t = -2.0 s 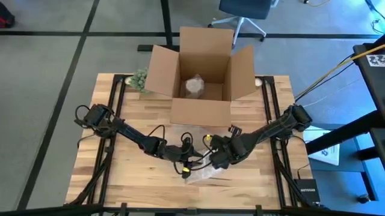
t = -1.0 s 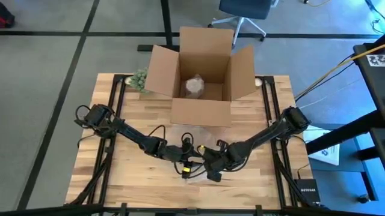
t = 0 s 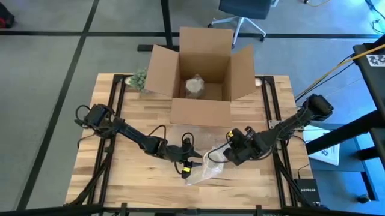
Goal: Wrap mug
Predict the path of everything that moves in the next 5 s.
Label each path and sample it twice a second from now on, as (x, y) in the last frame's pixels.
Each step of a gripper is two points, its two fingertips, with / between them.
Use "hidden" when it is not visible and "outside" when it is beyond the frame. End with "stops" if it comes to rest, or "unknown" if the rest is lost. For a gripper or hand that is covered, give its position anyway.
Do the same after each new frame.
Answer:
clear bubble wrap sheet: (197, 153) (197, 153) (196, 154) (194, 162) (191, 174) (190, 178) stops
left gripper: (203, 157)/(202, 164) (203, 156)/(203, 163) (203, 156)/(203, 162) (203, 155)/(203, 162) (203, 155)/(203, 162) (203, 155)/(203, 162) (203, 155)/(203, 162) (203, 155)/(203, 162) (203, 155)/(203, 162) (193, 157)/(193, 165) (165, 178)/(161, 184)
right gripper: (226, 148)/(227, 151) (218, 151)/(219, 153) (211, 153)/(212, 155) (201, 161)/(202, 164) (195, 168)/(197, 170) (196, 166)/(197, 169) (195, 167)/(196, 169) (195, 167)/(196, 170) (195, 170)/(196, 173) (213, 174)/(212, 181) (226, 176)/(227, 188)

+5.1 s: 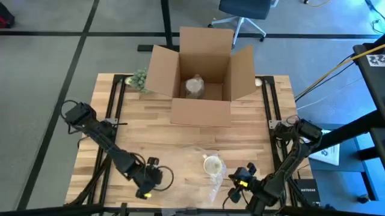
clear bubble wrap sheet: (192, 179) (192, 179) (197, 179) (202, 178) (205, 177) (207, 174) (209, 171) (210, 170) stops
left gripper: (158, 183)/(154, 188) (160, 193)/(152, 197) (175, 182)/(170, 186) (190, 172)/(188, 174) (201, 165)/(200, 167) (208, 161)/(208, 163) (213, 158)/(212, 160) (205, 159)/(205, 161) (200, 148)/(199, 151) (204, 159)/(203, 161) (209, 163)/(208, 165)
right gripper: (229, 176)/(230, 190) (226, 177)/(228, 191) (225, 177)/(226, 191) (224, 177)/(225, 191) (222, 175)/(221, 189) (219, 172)/(217, 185) (215, 169)/(213, 181) (209, 166)/(210, 176) stops

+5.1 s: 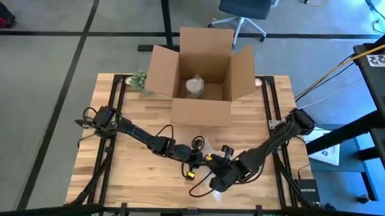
clear bubble wrap sheet: (212, 169) (213, 168) (214, 167) (215, 166) (215, 165) (215, 165) stops
right gripper: (208, 166)/(209, 175) (207, 166)/(208, 172) (206, 166)/(207, 171) (204, 166)/(206, 170) (203, 166)/(204, 169) (202, 164)/(203, 167) (202, 162)/(203, 165) (203, 161)/(204, 164) (203, 160)/(204, 164) (210, 163)/(211, 169) (223, 170)/(224, 178)

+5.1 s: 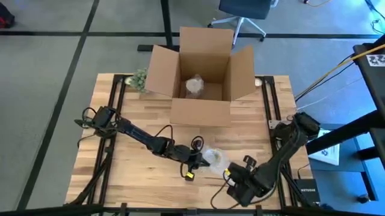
right gripper: (226, 171)/(227, 180) (220, 167)/(220, 177) (209, 162)/(209, 171) (202, 158)/(203, 166) (202, 158)/(203, 166) (202, 158)/(204, 166) (203, 159)/(205, 166) (204, 159)/(206, 165) (206, 157)/(208, 163) (204, 156)/(206, 161) (207, 159)/(208, 163)

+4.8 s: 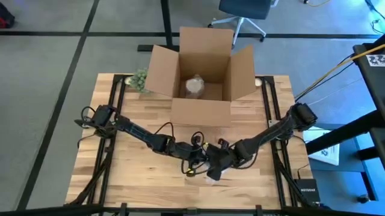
clear bubble wrap sheet: (214, 167) (214, 167) hidden (213, 166) (212, 168) (207, 171) (205, 172) (203, 174) (201, 174) hidden hidden
left gripper: (210, 159)/(209, 161) (210, 159)/(209, 161) (210, 159)/(209, 161) (210, 159)/(209, 162) (209, 161)/(208, 163) (209, 162)/(208, 164) (209, 162)/(208, 164) (206, 166)/(205, 168) (198, 174)/(197, 176) (197, 173)/(196, 174) (195, 171)/(195, 173)
right gripper: (206, 159)/(208, 163) (207, 160)/(208, 164) (203, 163)/(204, 167) (201, 161)/(202, 165) (205, 157)/(207, 162) (207, 161)/(208, 166) (210, 163)/(211, 169) (212, 167)/(213, 175) (201, 170)/(203, 178) (197, 170)/(199, 178) (194, 171)/(196, 178)

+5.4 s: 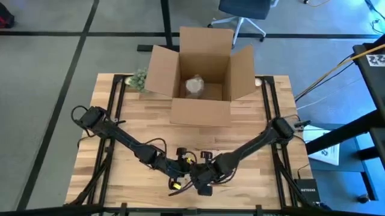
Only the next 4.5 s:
right gripper: (191, 171)/(193, 178) (191, 170)/(192, 177) (206, 165)/(208, 173) (199, 169)/(201, 176) (194, 171)/(196, 178) (194, 171)/(196, 178) (195, 171)/(197, 178) (196, 170)/(197, 178) (204, 176)/(206, 184) (208, 188)/(211, 197)

